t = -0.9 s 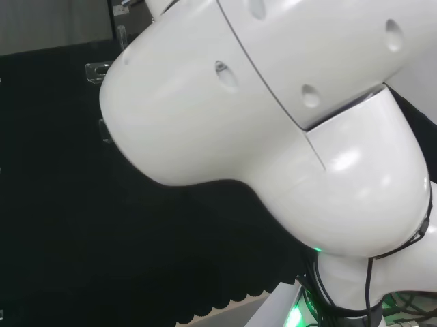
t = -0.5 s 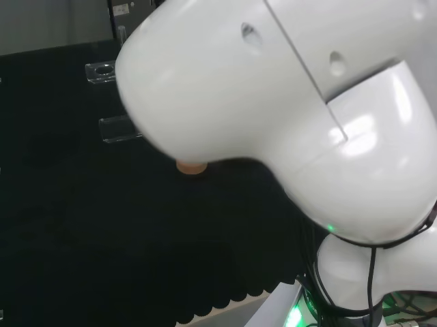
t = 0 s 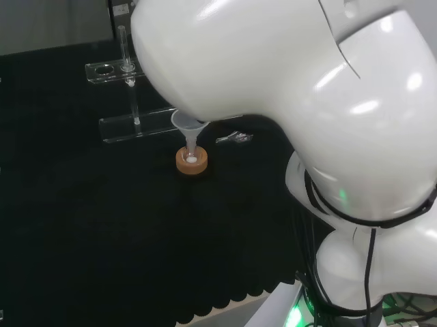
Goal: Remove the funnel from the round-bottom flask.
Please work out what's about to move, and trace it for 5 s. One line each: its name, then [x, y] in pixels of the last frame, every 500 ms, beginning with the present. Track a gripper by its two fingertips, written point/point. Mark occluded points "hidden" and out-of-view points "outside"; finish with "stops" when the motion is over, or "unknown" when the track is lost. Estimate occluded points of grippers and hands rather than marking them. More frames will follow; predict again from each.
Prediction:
robot gripper: [196, 116]/[191, 89] [193, 129]/[189, 102] [193, 133]/[188, 106] [195, 134]/[190, 108] [194, 138]/[189, 112] [192, 141]/[187, 116] [193, 143]/[188, 119] [194, 142]/[189, 126] [194, 141]/[189, 129] [193, 137]/[188, 126] [192, 129]/[187, 118]

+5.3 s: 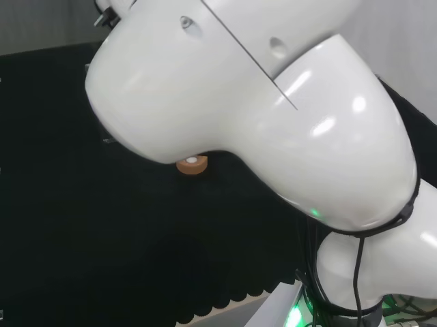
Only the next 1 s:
robot gripper: [191, 119]/[186, 108] [191, 101]/[186, 90] [193, 87]/[188, 76]

